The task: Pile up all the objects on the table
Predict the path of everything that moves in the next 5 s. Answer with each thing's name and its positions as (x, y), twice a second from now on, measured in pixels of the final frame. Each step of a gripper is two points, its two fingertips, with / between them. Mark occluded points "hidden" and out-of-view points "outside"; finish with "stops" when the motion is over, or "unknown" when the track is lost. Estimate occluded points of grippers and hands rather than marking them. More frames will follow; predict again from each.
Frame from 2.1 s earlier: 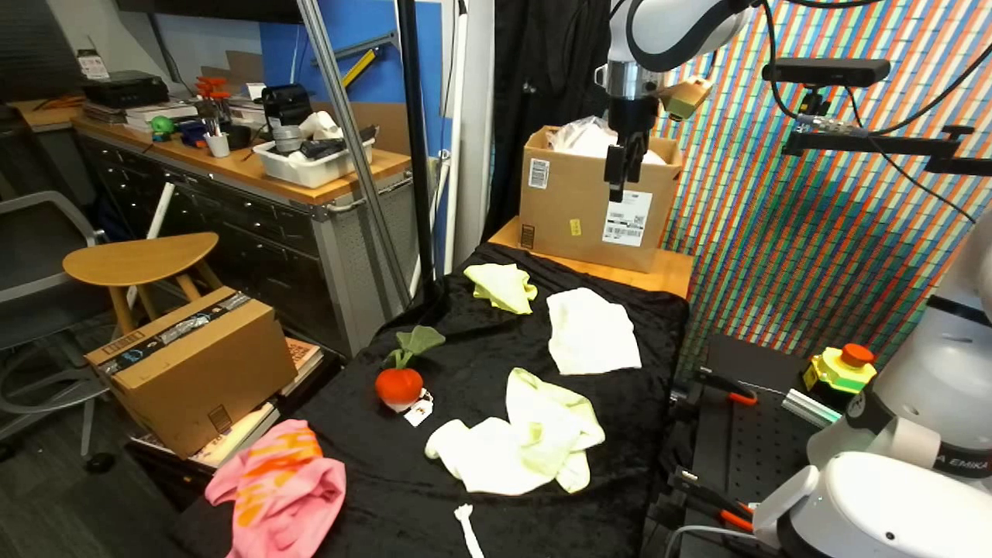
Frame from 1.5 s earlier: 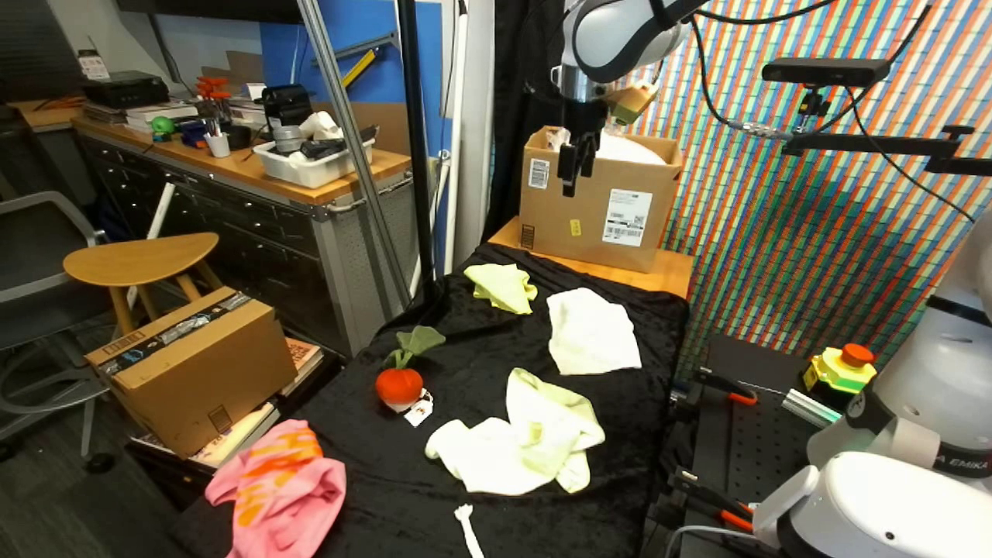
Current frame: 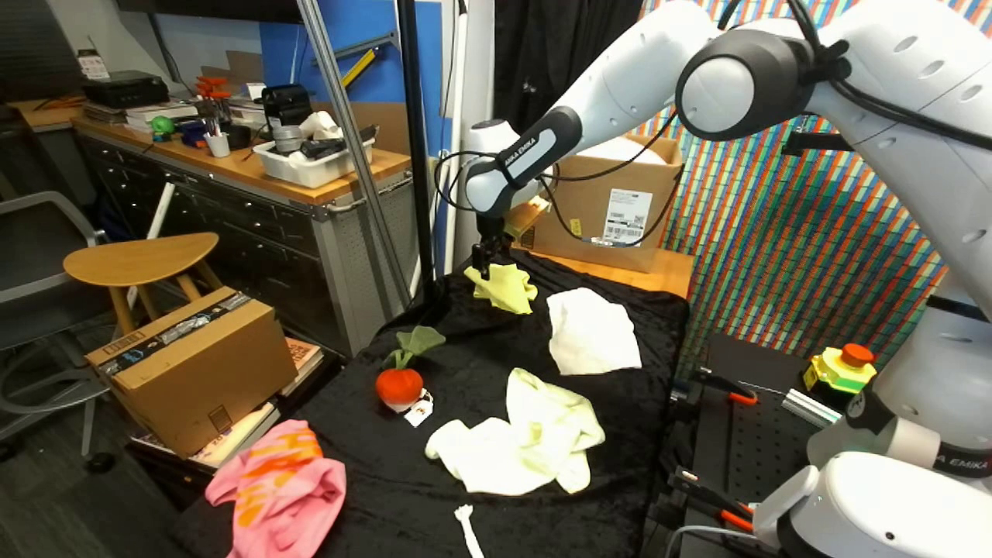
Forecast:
small yellow-green cloth: (502, 287) (504, 288) (505, 288) (505, 288) (505, 287) (505, 285) (504, 277) (510, 266) (527, 251) (571, 238) (584, 244)
gripper: (506, 259)/(488, 278) (503, 271)/(485, 290) (502, 274)/(483, 292) (502, 275)/(487, 289) (501, 280)/(497, 283) (499, 279)/(498, 281) (504, 266)/(503, 267) (519, 244)/(517, 246) (550, 225)/(549, 226) (593, 207)/(592, 208) (611, 206)/(610, 208)

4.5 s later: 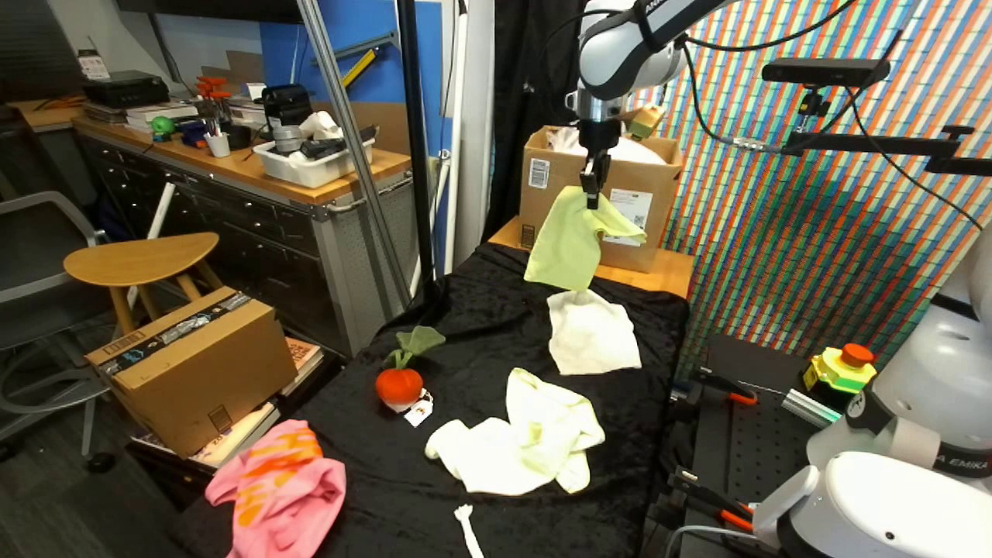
small yellow-green cloth: (573, 237) (585, 245) (591, 265) (595, 291) (586, 313) stops
gripper: (596, 205)/(595, 207) (611, 208)/(610, 209) (612, 235)/(612, 236) (619, 251)/(619, 259) (615, 244)/(614, 263) (582, 245)/(586, 271) (527, 264)/(533, 297) (483, 286)/(491, 325) (438, 304)/(442, 346) (420, 326)/(412, 369) (415, 340)/(400, 382)

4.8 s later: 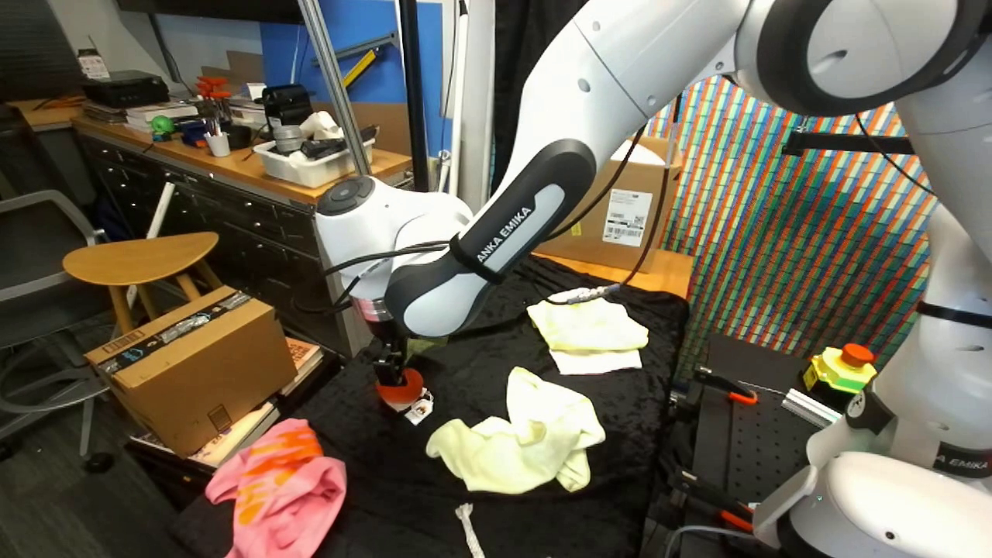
red plush radish with green leaves: (406, 375) (406, 377) (406, 379) (407, 381) (410, 379) (414, 376) (423, 363) (441, 347) (477, 329) (521, 319) (548, 319)
gripper: (415, 337)/(402, 380) (417, 342)/(400, 383) (418, 345)/(400, 385) (418, 349)/(399, 389) (417, 359)/(403, 389) (421, 367)/(417, 376) (431, 356)/(428, 361) (445, 340)/(443, 345) (487, 321)/(485, 325) (532, 311)/(529, 315) (561, 313)/(558, 317)

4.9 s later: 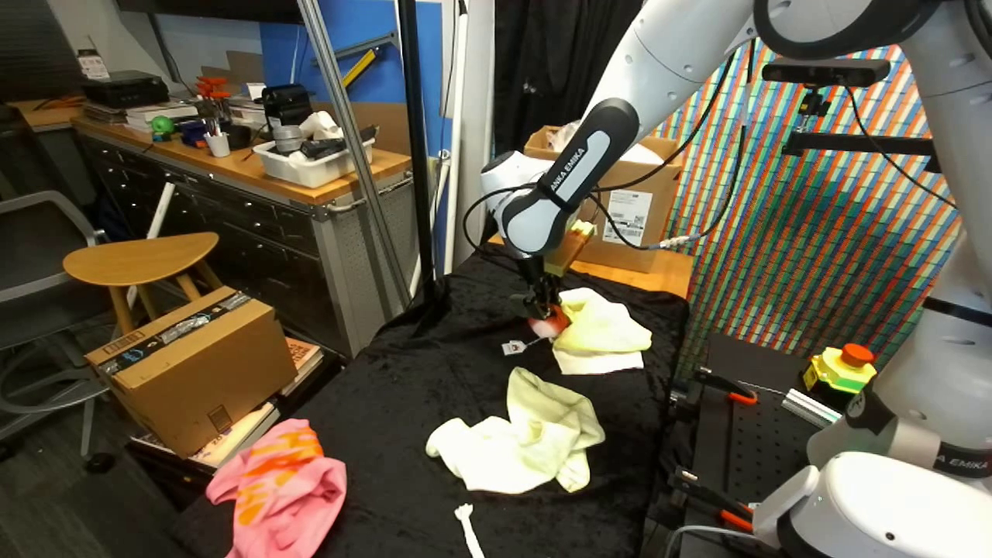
gripper: (558, 312)/(556, 316) (566, 320)/(563, 324) (572, 314)/(558, 332) (572, 305)/(552, 330) (559, 290)/(541, 318) (524, 276)/(515, 311) (478, 280)/(478, 322) (437, 299)/(441, 345) (402, 341)/(410, 390) (364, 349)/(372, 403) (339, 380)/(339, 436)

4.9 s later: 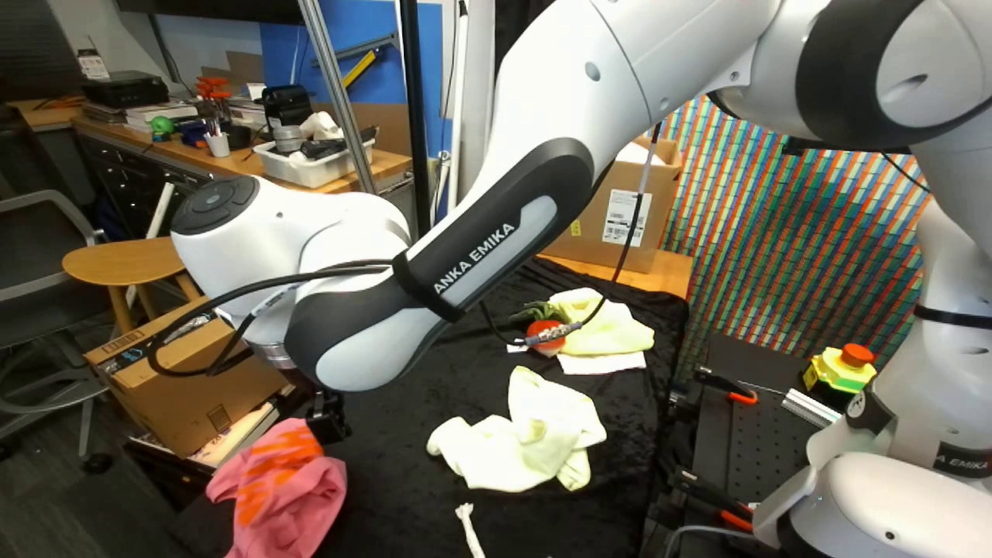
pink cloth with orange print: (279, 493) (279, 493) (279, 493) (279, 493) (282, 492) (284, 492) (305, 468) (354, 411) (404, 358) (457, 315) (499, 296)
gripper: (342, 374)/(343, 429) (328, 415)/(313, 473) (333, 448)/(316, 510) (335, 447)/(317, 508) (338, 459)/(330, 486) (335, 463)/(334, 465) (336, 430)/(336, 433) (356, 362)/(355, 364) (402, 290)/(402, 292) (463, 253)/(462, 255) (516, 245)/(515, 247)

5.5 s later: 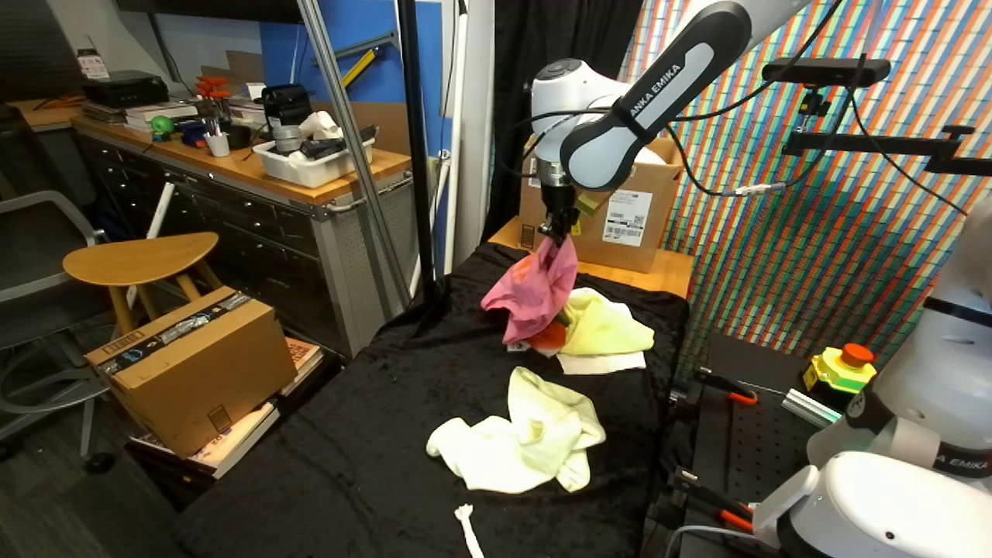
pink cloth with orange print: (535, 290) (539, 296) (542, 301) stops
gripper: (563, 245)/(562, 246) (585, 259)/(584, 260) (590, 273)/(590, 274) (590, 303)/(590, 304) (589, 309)/(588, 311) (589, 293)/(585, 313) (587, 265)/(583, 295) (558, 268)/(560, 302) (528, 323)/(537, 360) (512, 372)/(517, 408) (514, 397)/(513, 430)

